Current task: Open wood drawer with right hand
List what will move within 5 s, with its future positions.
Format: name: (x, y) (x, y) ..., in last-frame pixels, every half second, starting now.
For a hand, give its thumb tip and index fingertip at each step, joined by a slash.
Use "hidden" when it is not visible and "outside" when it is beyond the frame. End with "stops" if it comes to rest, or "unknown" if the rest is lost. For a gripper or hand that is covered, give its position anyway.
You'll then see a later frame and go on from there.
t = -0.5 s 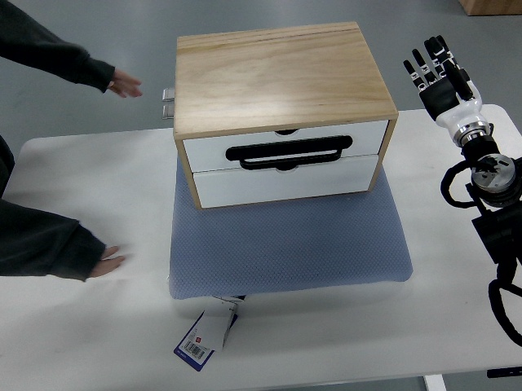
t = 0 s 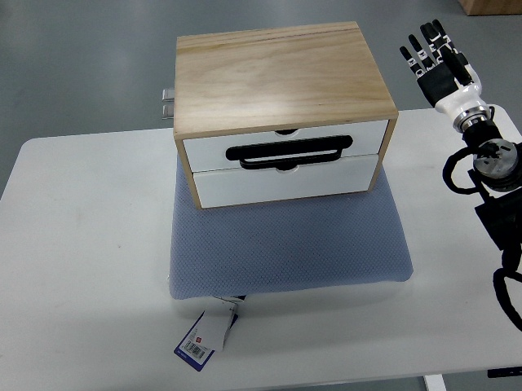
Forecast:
white-fronted wooden drawer with black handle: (286, 145) (286, 145) (286, 145) (286, 145) (286, 145) (290, 157) (295, 170) (298, 180) stops
black and white robot hand: (444, 47)/(436, 21) (364, 97)/(338, 55) (285, 147)/(240, 88) (280, 176)/(239, 118) (294, 199)/(262, 147) (312, 226)/(271, 181) (335, 254)/(281, 212) (341, 272)/(276, 227) (343, 128)/(302, 93) outside outside

